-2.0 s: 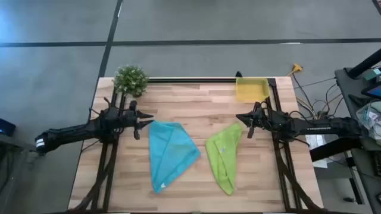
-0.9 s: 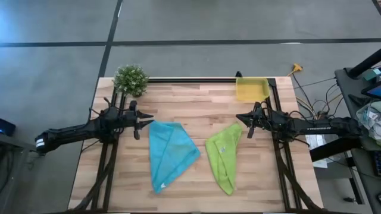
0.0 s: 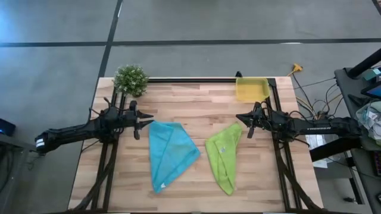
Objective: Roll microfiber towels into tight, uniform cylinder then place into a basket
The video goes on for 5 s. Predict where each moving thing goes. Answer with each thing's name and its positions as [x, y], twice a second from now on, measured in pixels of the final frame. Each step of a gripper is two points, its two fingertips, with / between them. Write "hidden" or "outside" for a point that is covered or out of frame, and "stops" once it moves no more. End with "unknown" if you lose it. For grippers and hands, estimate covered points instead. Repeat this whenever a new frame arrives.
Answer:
robot's left gripper: [154, 118]/[155, 121] [154, 118]/[155, 121] [154, 118]/[155, 121] [154, 118]/[155, 121] [155, 117]/[155, 121] [149, 111]/[149, 114] [172, 108]/[172, 111] [193, 121]/[194, 124] [186, 123]/[187, 126] [178, 124]/[179, 127] [174, 122]/[176, 125]
robot's right gripper: [235, 115]/[235, 115] [235, 115]/[235, 115] [235, 115]/[235, 115] [235, 115]/[235, 115] [237, 111]/[237, 111] [236, 112]/[236, 112] [234, 113]/[234, 113] [227, 126]/[227, 125] [214, 135]/[213, 129] [208, 136]/[207, 130] [210, 135]/[209, 129]

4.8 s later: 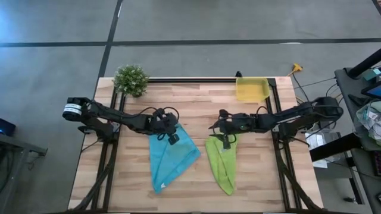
robot's left gripper: [176, 123]/[177, 126] [173, 122]/[175, 124] [170, 125]/[172, 128] [169, 124]/[173, 130] [168, 124]/[172, 129] [168, 124]/[171, 128] [172, 125]/[172, 125] [164, 125]/[164, 125] [152, 127]/[152, 127] [142, 126]/[143, 126] [138, 125]/[138, 125]

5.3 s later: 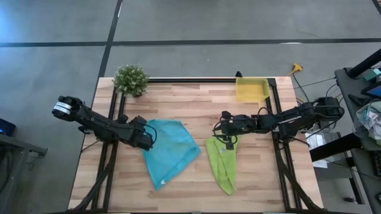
robot's left gripper: [138, 123]/[140, 124] [138, 121]/[143, 125] [139, 122]/[145, 126] [134, 121]/[141, 124] [139, 120]/[145, 124] [146, 121]/[152, 126] [147, 121]/[153, 126] [147, 122]/[153, 126] [150, 123]/[156, 128] [169, 129]/[173, 136] [182, 132]/[185, 139]
robot's right gripper: [212, 135]/[212, 131] [209, 138]/[208, 132] [198, 146]/[196, 139] [198, 149]/[195, 142] [197, 151]/[194, 144] [195, 150]/[193, 146] [193, 150]/[191, 146] [194, 147]/[194, 147] [194, 146]/[194, 146] [194, 140]/[194, 140] [194, 138]/[194, 138]

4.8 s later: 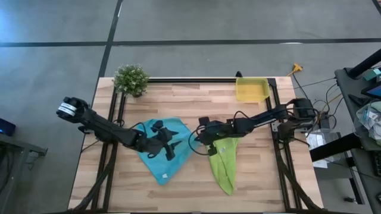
blue microfiber towel: [167, 147] [167, 147] [168, 145] [168, 144] [168, 143] [168, 142] [168, 142] [168, 142] [168, 142] [170, 140] [179, 144]
robot's left gripper: [179, 133]/[182, 140] [189, 133]/[192, 140] [191, 134]/[194, 141] [184, 143]/[186, 149] [183, 155]/[183, 159] [182, 160]/[182, 160] [181, 165]/[181, 165] [179, 170]/[179, 170] [178, 170]/[178, 171] [174, 167]/[174, 167] [176, 162]/[176, 162]
robot's right gripper: [194, 139]/[194, 139] [195, 137]/[195, 137] [195, 135]/[195, 135] [197, 132]/[197, 132] [200, 130]/[200, 130] [201, 128]/[201, 128] [202, 128]/[202, 128] [202, 128]/[202, 128] [202, 128]/[202, 128] [204, 126]/[204, 126] [212, 143]/[212, 143]

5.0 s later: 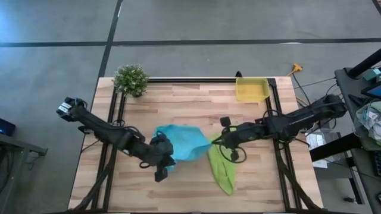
blue microfiber towel: [179, 144] [186, 179] [185, 177] [179, 152] [179, 120] [179, 125] [179, 121] [177, 133] [173, 164] [164, 168] [161, 165]
robot's left gripper: [176, 162]/[176, 162] [175, 183]/[175, 183] [172, 174]/[172, 174] [157, 139]/[157, 139] [148, 113]/[148, 113] [154, 126]/[154, 126] [148, 103]/[148, 103] [154, 137]/[154, 137] [150, 169]/[150, 169] [151, 149]/[151, 149] [163, 146]/[163, 146]
robot's right gripper: [212, 143]/[212, 143] [222, 164]/[222, 164] [223, 157]/[223, 157] [215, 124]/[215, 124] [205, 93]/[205, 93] [208, 118]/[208, 118] [211, 90]/[211, 90] [206, 129]/[206, 129] [214, 161]/[214, 161] [202, 147]/[202, 147] [184, 161]/[183, 154]

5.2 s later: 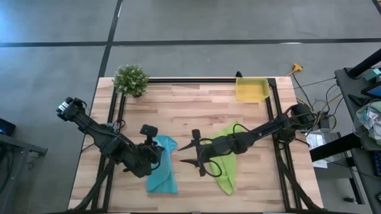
blue microfiber towel: [161, 165] [161, 165] [161, 165] [161, 165] [161, 165] [161, 165] [164, 163] [178, 139] [183, 112] [187, 115] [192, 125]
robot's left gripper: [164, 147]/[164, 147] [166, 148]/[166, 148] [162, 142]/[162, 142] [162, 142]/[162, 142] [162, 142]/[162, 142] [162, 142]/[162, 142] [160, 140]/[160, 140] [157, 119]/[157, 119] [143, 95]/[143, 95] [150, 111]/[150, 111] [171, 136]/[171, 145]
robot's right gripper: [179, 159]/[177, 150] [169, 159]/[167, 147] [171, 171]/[166, 160] [172, 177]/[168, 167] [174, 175]/[171, 167] [177, 169]/[175, 164] [179, 154]/[179, 153] [190, 118]/[190, 118] [207, 87]/[207, 87] [199, 94]/[199, 94] [197, 102]/[197, 102]

